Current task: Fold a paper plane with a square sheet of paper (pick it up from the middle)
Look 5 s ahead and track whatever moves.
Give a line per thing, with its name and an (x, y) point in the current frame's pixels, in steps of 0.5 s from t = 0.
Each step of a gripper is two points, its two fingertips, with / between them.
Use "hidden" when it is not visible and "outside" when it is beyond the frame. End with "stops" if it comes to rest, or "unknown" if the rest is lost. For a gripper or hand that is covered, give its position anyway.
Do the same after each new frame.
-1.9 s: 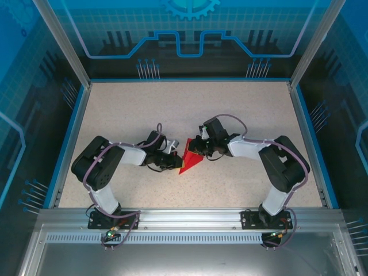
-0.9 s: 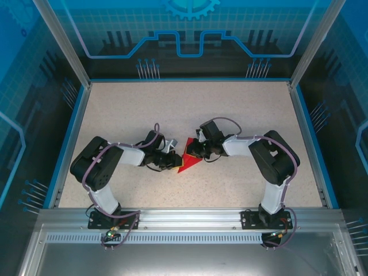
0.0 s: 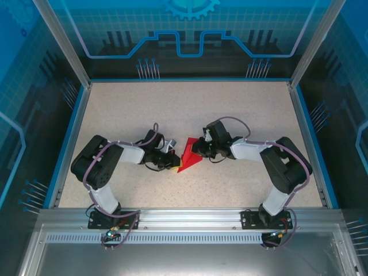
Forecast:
robot's left gripper: (181, 166)/(182, 165) (182, 165)/(182, 165) (183, 160)/(186, 159) (183, 162)/(189, 164) (183, 163)/(186, 165) (186, 162)/(186, 162) (182, 162)/(182, 162) stops

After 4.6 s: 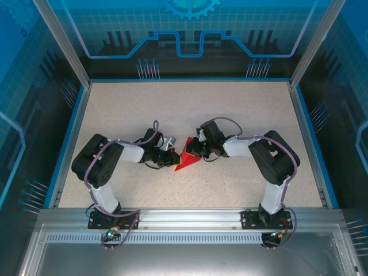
robot's left gripper: (181, 163)/(181, 163) (182, 163)/(182, 163) (182, 162)/(182, 162) (182, 162)/(182, 162) (181, 162)/(183, 162) (179, 163)/(181, 162) (179, 165)/(179, 165) (174, 169)/(178, 169) stops

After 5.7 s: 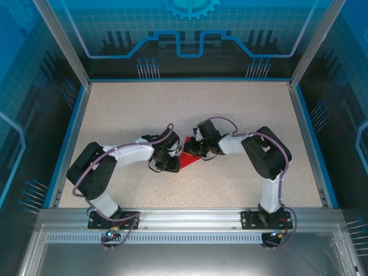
robot's left gripper: (174, 170)/(177, 171) (180, 155)/(184, 155) (184, 160)/(187, 159) (182, 163)/(185, 163) (178, 166)/(181, 166) (176, 164)/(179, 164) (181, 167)/(183, 166) (179, 169)/(181, 168) (175, 172)/(178, 171) (176, 167)/(178, 167) (182, 161)/(183, 161)

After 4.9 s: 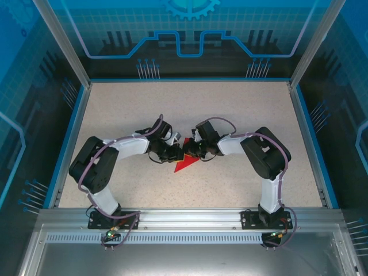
robot's right gripper: (183, 152)/(184, 153) (184, 151)/(185, 152) (185, 147)/(186, 147) (185, 154)/(185, 154) (192, 146)/(193, 146) (196, 141)/(196, 142) (201, 137)/(202, 137) (195, 130)/(196, 131) (189, 149)/(190, 150) (196, 143)/(197, 143) (199, 139)/(203, 140)

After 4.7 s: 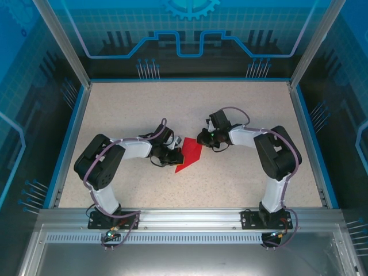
robot's left gripper: (183, 164)/(183, 164) (180, 158)/(184, 158) (176, 157)/(182, 156) (177, 159)/(182, 159) (179, 160)/(183, 159) (179, 160)/(183, 160) (180, 160)/(183, 160) (181, 160)/(184, 160) (176, 160)/(181, 160) stops
robot's right gripper: (198, 142)/(199, 142) (199, 151)/(204, 152) (196, 158)/(202, 160) (195, 158)/(200, 161) (196, 158)/(200, 161) (195, 157)/(199, 161) (192, 154)/(196, 156) (188, 152)/(190, 153) (189, 153)/(192, 155) (186, 151)/(191, 153) (185, 152)/(185, 152)

